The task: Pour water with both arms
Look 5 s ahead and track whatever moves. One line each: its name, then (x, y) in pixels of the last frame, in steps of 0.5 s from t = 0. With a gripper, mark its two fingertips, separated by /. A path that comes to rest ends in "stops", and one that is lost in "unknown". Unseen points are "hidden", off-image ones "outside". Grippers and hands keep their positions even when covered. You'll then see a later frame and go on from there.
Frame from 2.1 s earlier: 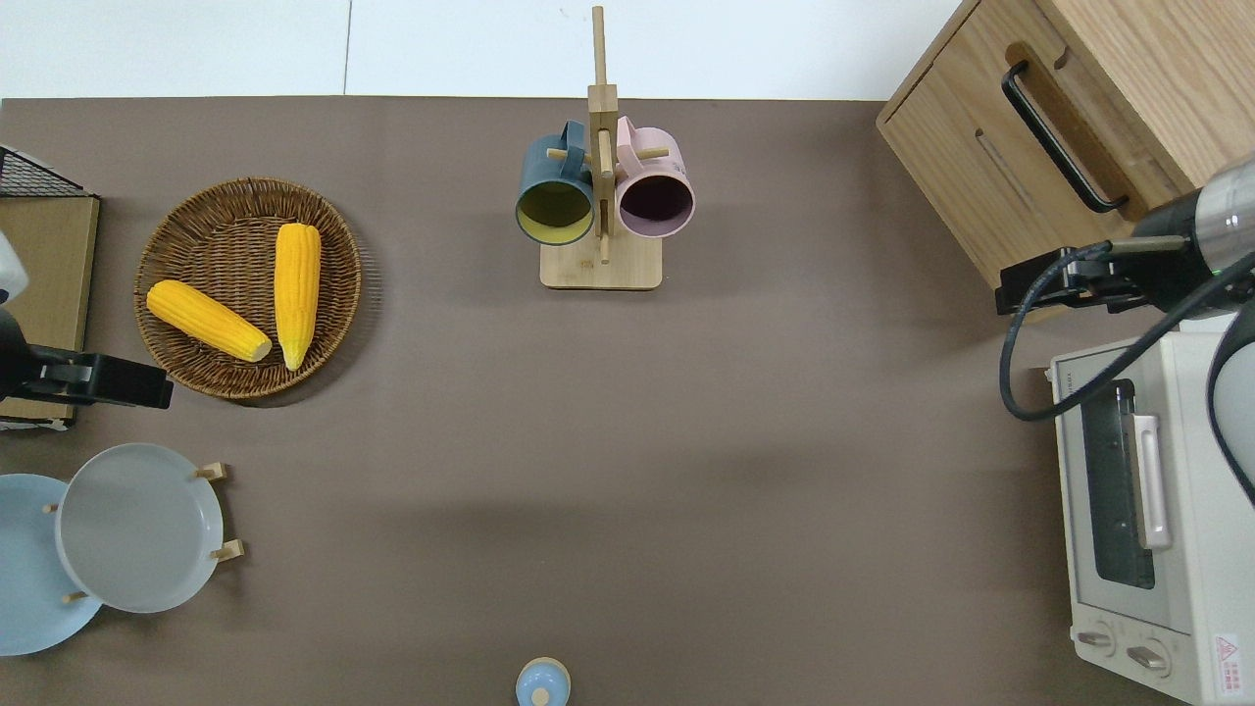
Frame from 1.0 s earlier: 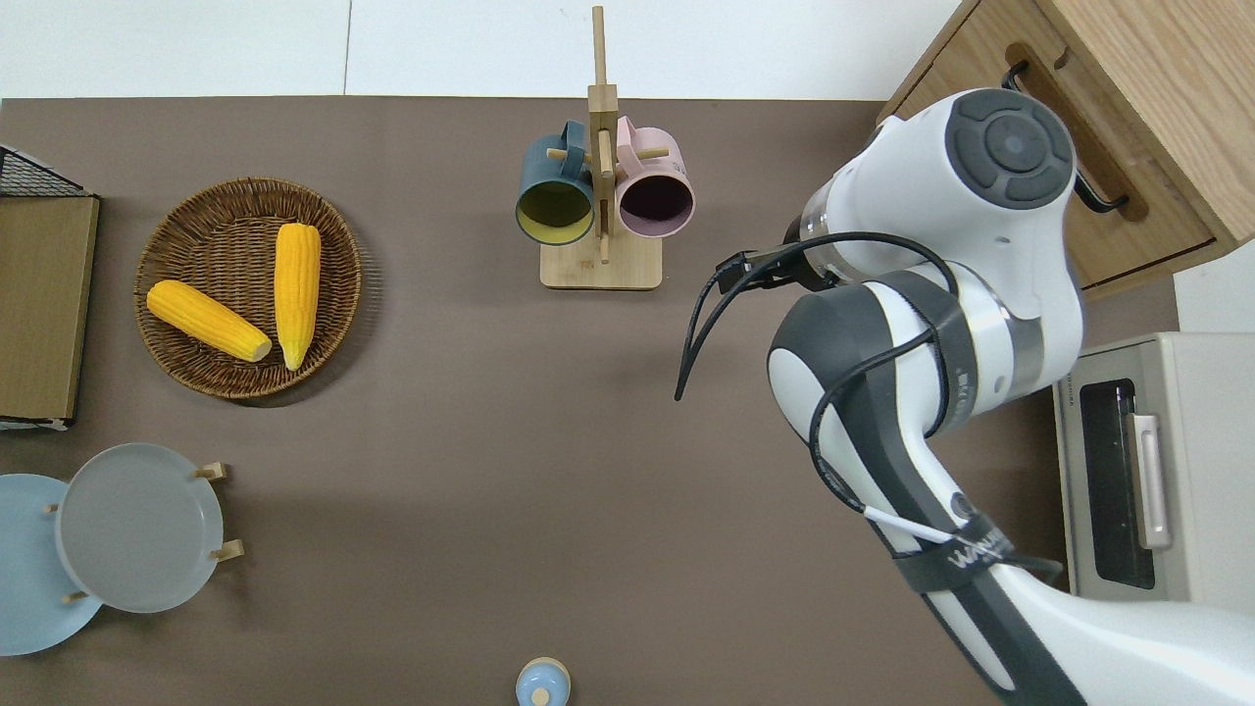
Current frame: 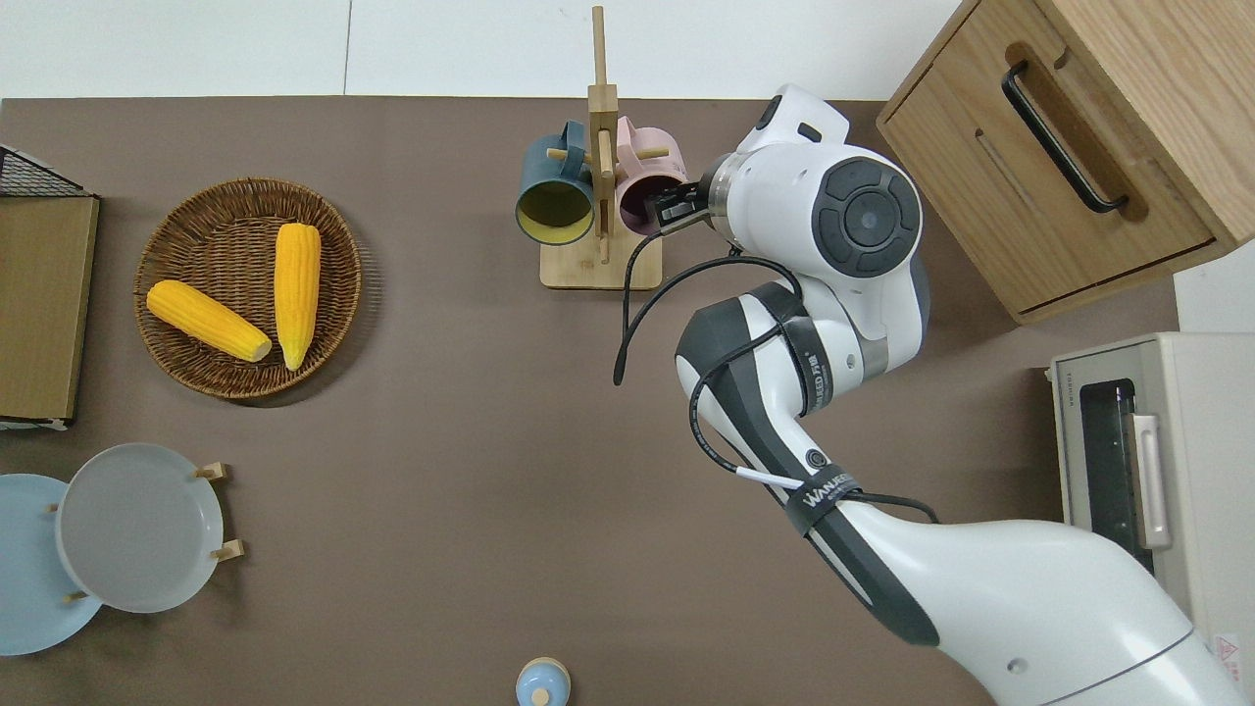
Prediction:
pink mug: (653, 182) (654, 181) (664, 174) (727, 181) (824, 198) (715, 287) (606, 376) (510, 438) (463, 442) (454, 437) (453, 433)
white and clear water bottle: hidden hidden hidden hidden hidden hidden hidden (20, 329) (91, 387) (161, 431) (178, 451)
left gripper: outside outside outside outside outside outside outside outside (127, 400)/(131, 368) (210, 457)/(213, 423) (230, 478)/(231, 444)
right gripper: (663, 208)/(686, 190) (660, 198)/(678, 184) (672, 194)/(684, 179) (738, 201)/(751, 185) (837, 216)/(851, 200) (732, 301)/(745, 291) (626, 386)/(639, 382) (531, 446)/(545, 446) (482, 449)/(496, 449) (471, 443)/(492, 443) (473, 429)/(503, 429)

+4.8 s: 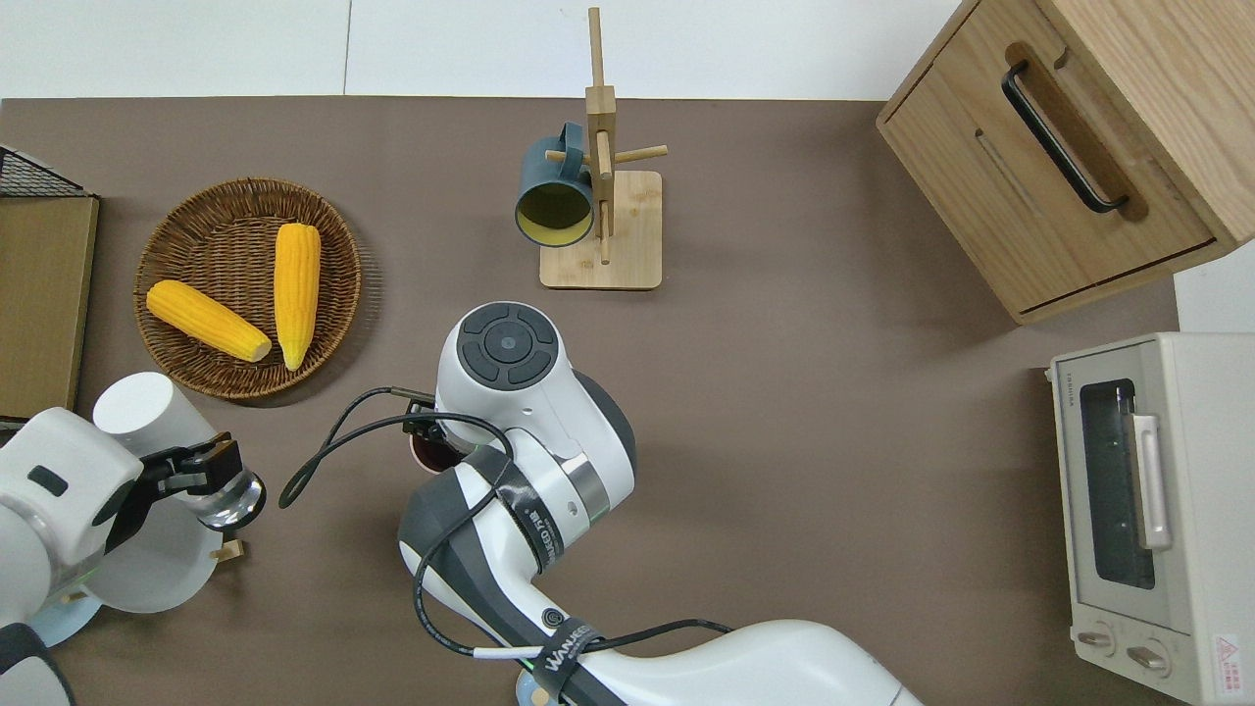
white and clear water bottle: (178, 451) (204, 456) (282, 472) (356, 490) (401, 508) (421, 526) (420, 529) stops
left gripper: (227, 477)/(229, 443) (257, 483)/(252, 449) (334, 500)/(314, 465) (404, 518)/(368, 488) (446, 528)/(395, 505) (467, 537)/(405, 520) (467, 537)/(408, 521) (467, 537)/(411, 521) (464, 537)/(410, 520) (463, 528)/(411, 512) (462, 524)/(410, 508)
right gripper: (467, 439)/(496, 439) (535, 401)/(565, 400) (732, 342)/(755, 332) (971, 297)/(978, 270) (1092, 295)/(1092, 268) (1121, 298)/(1121, 271) (1116, 300)/(1116, 272) stops

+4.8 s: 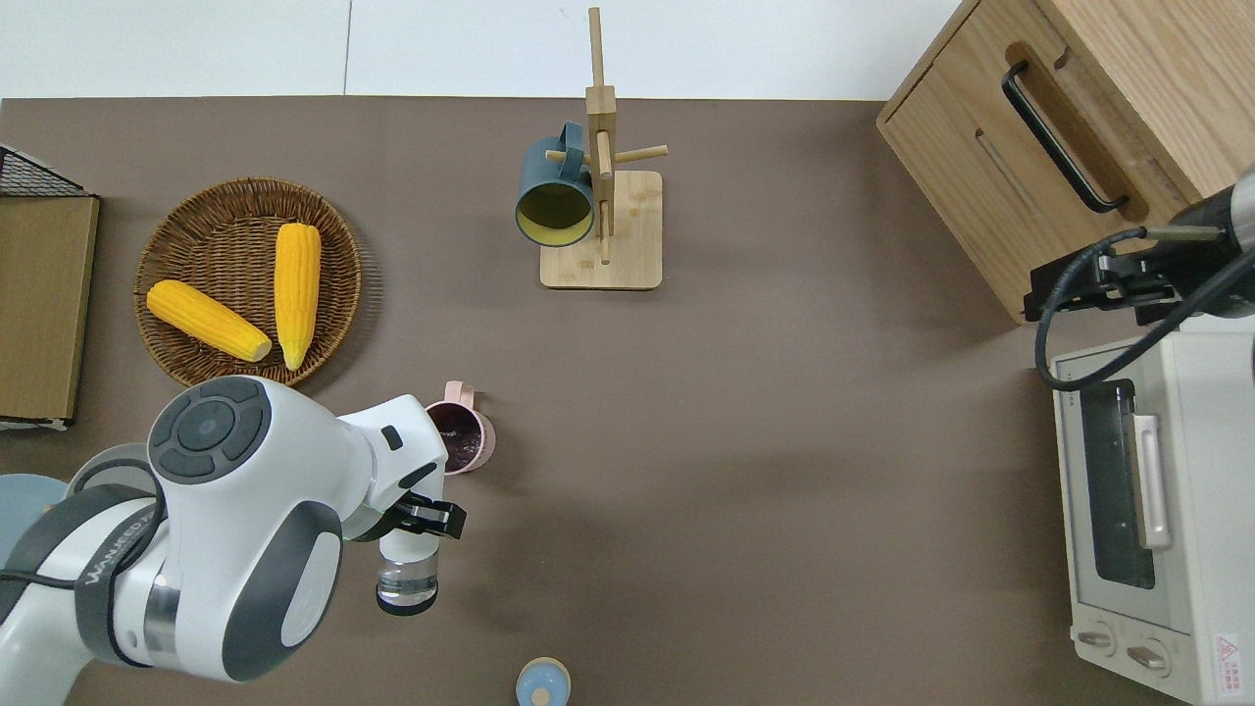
white and clear water bottle: (412, 529) (409, 529) (405, 531) (407, 527) (408, 526) (408, 526) (405, 526) (401, 517) (395, 503) (326, 450) (216, 369)
left gripper: (463, 524)/(412, 508) (459, 524)/(409, 508) (455, 525)/(405, 506) (458, 519)/(407, 501) (459, 518)/(408, 500) (459, 518)/(408, 500) (456, 518)/(405, 500) (452, 520)/(396, 503) (445, 519)/(392, 498) (376, 476)/(341, 447) (267, 406)/(255, 369)

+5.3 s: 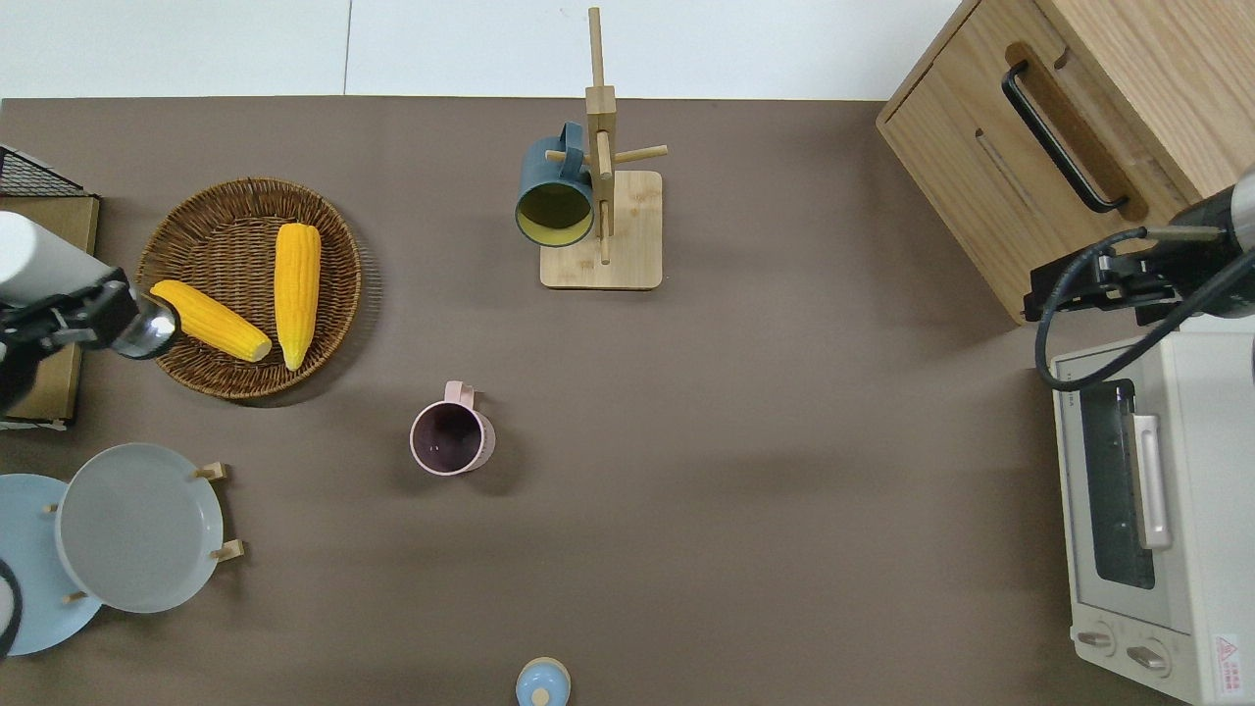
white and clear water bottle: (75, 286) (6, 249) hidden hidden hidden hidden hidden hidden hidden hidden hidden

